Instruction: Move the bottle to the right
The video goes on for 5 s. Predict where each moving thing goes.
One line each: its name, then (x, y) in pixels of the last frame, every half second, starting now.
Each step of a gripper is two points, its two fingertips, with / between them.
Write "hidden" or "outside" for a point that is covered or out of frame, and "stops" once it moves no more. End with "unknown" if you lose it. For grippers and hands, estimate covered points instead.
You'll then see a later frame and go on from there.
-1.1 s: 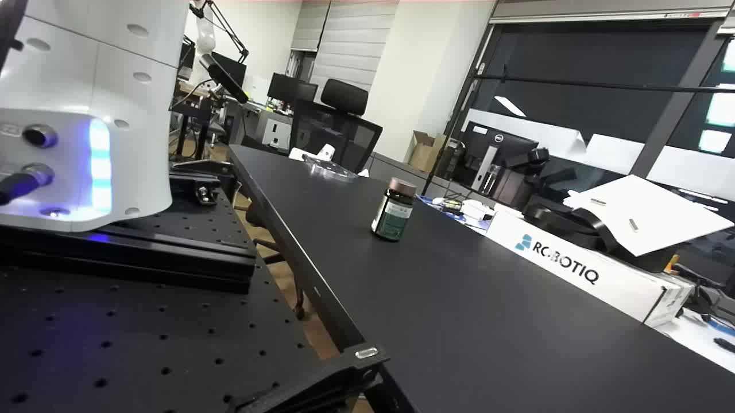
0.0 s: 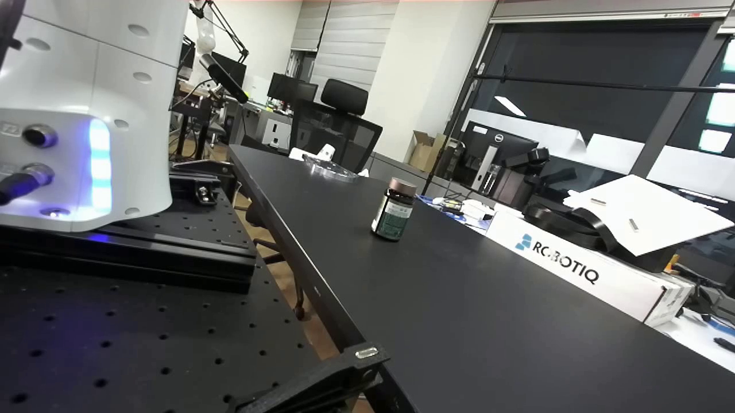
green bottle with brown cap: (394, 210) (394, 210) (394, 210) (394, 210) (394, 210) (394, 210) (394, 210) (395, 211) (395, 211) (396, 211) (411, 202)
black two-finger gripper: outside outside (407, 97)/(446, 109) (395, 131)/(433, 146) (389, 158)/(426, 176) (385, 170)/(421, 190) (385, 174)/(422, 193) (386, 179)/(423, 197) (385, 181)/(423, 198) (386, 185)/(419, 200) (402, 180)/(433, 193)

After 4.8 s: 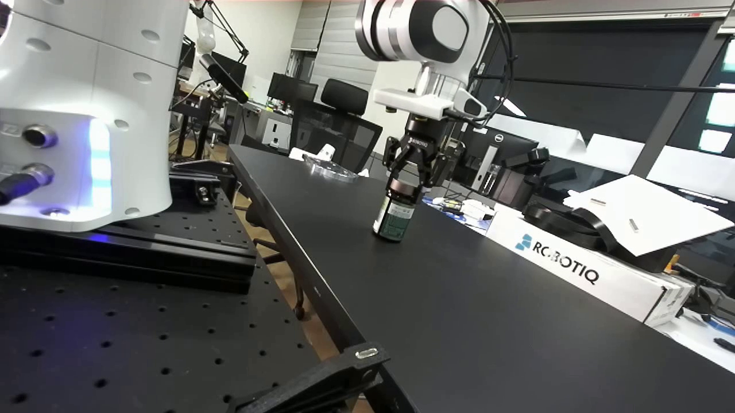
green bottle with brown cap: (396, 211) (433, 189) (469, 168) (549, 162) (662, 192) (703, 239) (716, 288) (728, 335) hidden hidden hidden
black two-finger gripper: (388, 189)/(417, 202) (423, 165)/(456, 179) (458, 141)/(496, 155) (532, 132)/(586, 146) (635, 151)/(703, 161) (679, 185)/(734, 200) (700, 224)/(734, 245) (719, 259)/(734, 287) outside outside outside

